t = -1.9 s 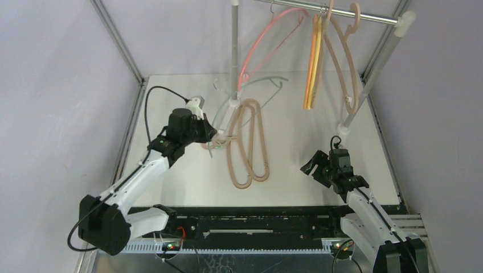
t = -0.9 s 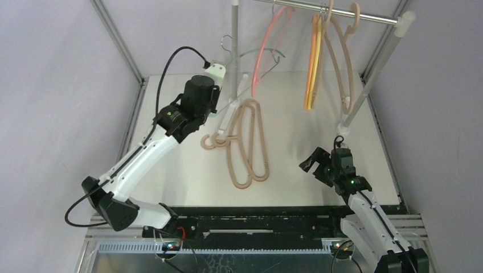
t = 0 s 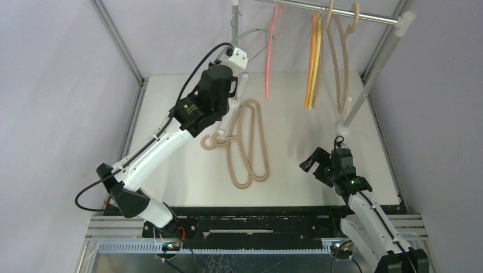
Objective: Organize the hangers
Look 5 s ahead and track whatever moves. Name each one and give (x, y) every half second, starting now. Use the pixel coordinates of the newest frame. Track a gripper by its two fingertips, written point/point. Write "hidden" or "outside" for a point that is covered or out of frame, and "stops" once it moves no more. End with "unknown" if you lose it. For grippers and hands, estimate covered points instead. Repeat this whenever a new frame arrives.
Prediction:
green hanger: (240, 54) (239, 47) (238, 45) (234, 43) (235, 35) (243, 38) (251, 41) (256, 45) (240, 47) (243, 42) (242, 52)
pink hanger: (272, 49) (270, 49) (275, 48) (272, 49) (272, 48) (274, 48) (276, 48) (277, 49) (261, 62) (259, 58) (263, 63)
orange hanger: (312, 59) (312, 59) (312, 58) (312, 59) (311, 58) (309, 58) (307, 57) (304, 57) (292, 65) (288, 62) (288, 66)
yellow hanger: (316, 60) (316, 60) (317, 59) (316, 59) (316, 59) (314, 58) (311, 57) (308, 57) (297, 65) (294, 62) (294, 66)
beige plastic hanger: (322, 51) (322, 51) (323, 51) (322, 51) (322, 51) (320, 52) (318, 53) (314, 55) (304, 63) stops
beige plastic hanger: (341, 58) (341, 59) (342, 57) (340, 58) (340, 57) (339, 58) (339, 58) (337, 59) (327, 65) (319, 60) (321, 62)
beige plastic hanger: (248, 140) (248, 140) (248, 140) (248, 140) (248, 140) (248, 140) (248, 140) (248, 140) (245, 144) (242, 150) (242, 150)
beige plastic hanger: (235, 146) (235, 146) (235, 146) (235, 146) (235, 146) (235, 146) (235, 146) (235, 146) (234, 152) (234, 159) (234, 159)
white clothes rack with metal rail: (316, 76) (316, 76) (316, 76) (316, 76) (316, 76) (316, 77) (316, 77) (315, 78) (307, 82) (303, 83) (303, 83)
robot's left gripper: (207, 72)/(207, 72) (213, 56)/(213, 56) (215, 54)/(215, 54) (211, 59)/(211, 59) (209, 45)/(209, 45) (227, 51)/(227, 51) (224, 53)/(233, 59) (197, 66)/(223, 75) (191, 92)/(218, 98) (198, 80)/(224, 86) (200, 71)/(226, 78)
robot's right gripper: (301, 165)/(317, 175) (301, 165)/(317, 175) (301, 165)/(317, 175) (301, 165)/(317, 175) (301, 165)/(317, 175) (301, 164)/(317, 175) (302, 164)/(317, 174) (302, 164)/(318, 174) (307, 154)/(324, 163) stops

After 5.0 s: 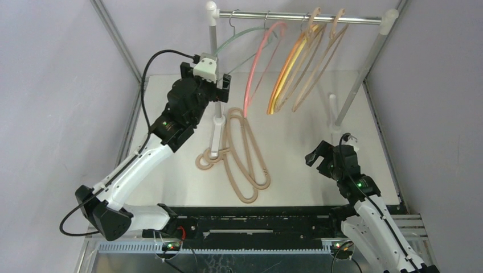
green hanger: (242, 52) (242, 50) (234, 56) (235, 58) (235, 59) (233, 58) (235, 58) (237, 60) (237, 63) stops
pink hanger: (263, 63) (263, 61) (260, 60) (261, 60) (262, 62) (263, 63) (263, 63) (263, 64) (262, 64) (256, 65) (243, 64)
orange hanger: (288, 66) (294, 66) (300, 67) (300, 67) (301, 67) (302, 67) (302, 65) (303, 65) (291, 64) (263, 65) (247, 64)
yellow hanger: (294, 66) (299, 66) (304, 67) (306, 68) (307, 68) (308, 68) (309, 67) (311, 66) (298, 65) (266, 65) (250, 64)
beige plastic hanger: (301, 62) (305, 61) (309, 62) (311, 63) (312, 63) (313, 63) (314, 63) (317, 62) (303, 61) (270, 60) (254, 60)
beige plastic hanger: (321, 62) (324, 62) (327, 65) (329, 66) (333, 66) (333, 66) (333, 65) (332, 64) (313, 62) (273, 60) (257, 59)
robot's left gripper: (201, 71)/(227, 79) (191, 66)/(218, 74) (175, 87)/(200, 92) (191, 132)/(203, 133) (200, 142)/(200, 142) (204, 150)/(204, 150) (207, 148)/(207, 148) (208, 150)/(208, 150) (208, 151)/(208, 151) (210, 152)/(210, 152) (212, 154)/(212, 154)
robot's right gripper: (307, 157)/(324, 167) (306, 159)/(324, 168) (307, 158)/(324, 167) (323, 145)/(323, 145) (342, 130)/(342, 130) (358, 96)/(358, 96) (340, 61)/(340, 61) (342, 38)/(342, 38) (313, 34)/(313, 34) (275, 33)/(275, 33) (255, 29)/(255, 29)

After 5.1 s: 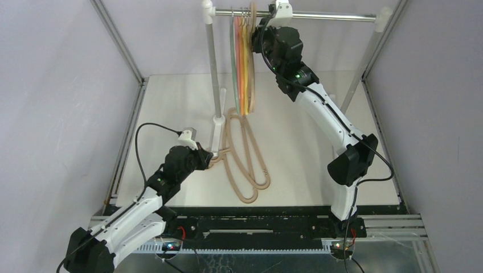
green hanger: (235, 64) (214, 64) (226, 64) stops
pink hanger: (239, 64) (220, 64) (230, 64) stops
orange hanger: (242, 64) (223, 64) (235, 64) stops
yellow hanger: (245, 64) (226, 64) (238, 64) stops
beige plastic hanger: (250, 60) (230, 60) (243, 60) stops
beige plastic hanger: (253, 59) (233, 59) (246, 59) stops
beige plastic hanger: (242, 150) (242, 150) (242, 150) (242, 150) (242, 150) (242, 150) (242, 150) (243, 149) (243, 155) (251, 154) (272, 146)
robot's left gripper: (212, 153)/(212, 153) (213, 155)/(213, 155) (209, 154)/(215, 154) (201, 153)/(219, 153) (197, 155)/(216, 154) (195, 155)/(215, 154) (195, 156)/(215, 155) (195, 158)/(215, 157) (196, 157)/(215, 156) (196, 156)/(215, 155) (200, 154)/(218, 153)
robot's right gripper: (250, 29)/(250, 29) (233, 31)/(233, 31) (252, 52)/(276, 50) (291, 87)/(315, 88) (268, 164)/(286, 157) (238, 174)/(252, 164) (237, 177)/(248, 169) (244, 171)/(246, 170) (244, 176)/(244, 176) (251, 175)/(251, 175) (284, 159)/(284, 159)

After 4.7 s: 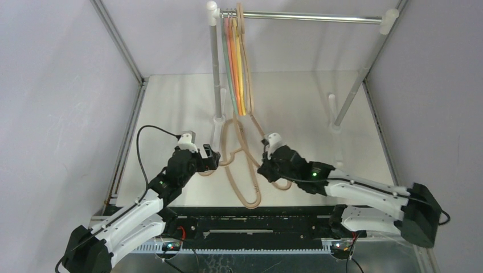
beige plastic hanger: (257, 151) (284, 143) (309, 118) (305, 83) (299, 59) (295, 57) (291, 61) (288, 65) (289, 59) (290, 60) (286, 58)
robot's left gripper: (199, 155)/(218, 154) (197, 156)/(216, 155) (195, 157)/(214, 155) (189, 158)/(209, 155) (176, 157)/(196, 150) (166, 159)/(185, 150) (165, 159)/(183, 149) (165, 158)/(184, 148) stops
robot's right gripper: (262, 168)/(262, 168) (296, 156)/(296, 156) (311, 140)/(311, 140) (308, 103)/(308, 103) (300, 85)/(300, 85) (299, 71)/(299, 71) (299, 67)/(302, 68) (298, 93)/(316, 96) (260, 164)/(280, 156) (228, 186)/(244, 174) (227, 186)/(237, 179)

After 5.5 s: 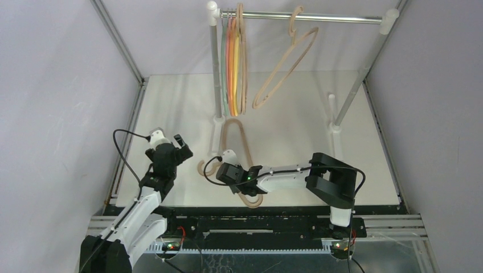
beige plastic hanger: (236, 164) (258, 150) (296, 132) (317, 104) (318, 76) (321, 52) (317, 50) (315, 50) (317, 56) (317, 60) (318, 62)
robot's left gripper: (167, 155)/(185, 145) (167, 155)/(185, 145) (167, 155)/(185, 145) (167, 155)/(185, 146) (167, 156)/(186, 147) (167, 155)/(186, 146) (168, 156)/(187, 147) (169, 154)/(187, 145) (170, 156)/(189, 148) (176, 149)/(195, 142) (178, 148)/(197, 142)
robot's right gripper: (235, 182)/(235, 182) (257, 168)/(257, 168) (295, 154)/(295, 154) (307, 129)/(307, 129) (310, 98)/(310, 98) (316, 69)/(316, 69) (308, 66)/(308, 66) (303, 80)/(315, 87) (314, 118)/(332, 125) (302, 133)/(322, 137) (301, 134)/(322, 137)

